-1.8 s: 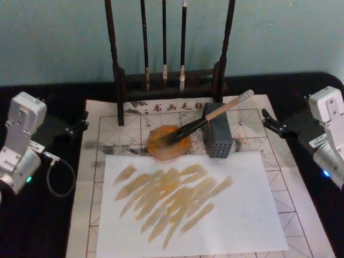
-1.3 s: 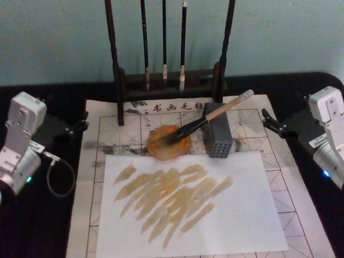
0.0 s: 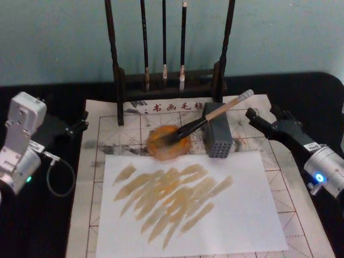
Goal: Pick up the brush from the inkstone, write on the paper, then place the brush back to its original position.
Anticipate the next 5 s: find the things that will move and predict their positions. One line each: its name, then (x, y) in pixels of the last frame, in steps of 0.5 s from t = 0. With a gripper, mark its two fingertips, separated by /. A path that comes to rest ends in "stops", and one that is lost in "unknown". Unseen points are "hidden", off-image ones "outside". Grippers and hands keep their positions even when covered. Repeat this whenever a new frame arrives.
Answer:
robot's right gripper: (250, 109)/(274, 106) (246, 102)/(263, 105) (237, 98)/(251, 104) (233, 92)/(245, 100) (231, 90)/(242, 99) (230, 89)/(241, 99) (230, 89)/(241, 99) (230, 90)/(240, 99) (232, 92)/(238, 96) (235, 94)/(237, 96) (235, 94)/(237, 96)

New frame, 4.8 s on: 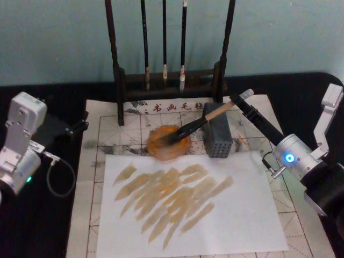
large calligraphy brush with wooden handle: (202, 120) (201, 119) (198, 111) (186, 124) (172, 143) (165, 158) (159, 166) (153, 173) (150, 177) (152, 177) (156, 175)
robot's right gripper: (235, 94)/(237, 96) (234, 91)/(236, 93) (234, 81)/(235, 82) (218, 90)/(220, 90) (201, 103)/(202, 102) (188, 117)/(189, 114) (177, 127)/(178, 123) (168, 131)/(169, 127) (161, 138)/(162, 134) (164, 138)/(165, 134) (171, 136)/(172, 132)

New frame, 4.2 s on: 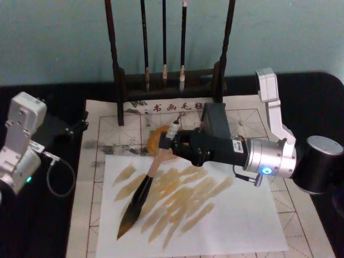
large calligraphy brush with wooden handle: (149, 179) (153, 176) (158, 174) (162, 170) (166, 167) (169, 161) (170, 155) (170, 146) (177, 129) (191, 114) (198, 112)
robot's right gripper: (161, 139)/(162, 135) (167, 138)/(168, 133) (174, 135)/(175, 132) (180, 132)/(182, 128) (185, 128)/(186, 125) (188, 124)/(189, 120) (192, 115)/(193, 112) (193, 107)/(195, 104) (201, 94)/(203, 93) (221, 82)/(224, 82) (226, 82)/(229, 83)

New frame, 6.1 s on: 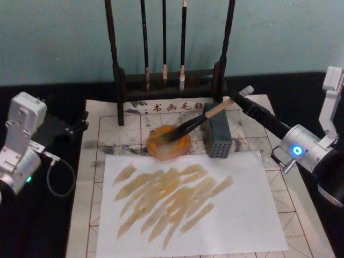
robot's right gripper: (234, 92)/(236, 93) (236, 98)/(239, 99) (236, 98)/(238, 99) (234, 97)/(238, 100) (230, 95)/(241, 101) (229, 94)/(243, 102) (229, 94)/(243, 102) (232, 101)/(248, 107) (236, 117)/(257, 113) (247, 119)/(273, 112) (249, 118)/(274, 112)

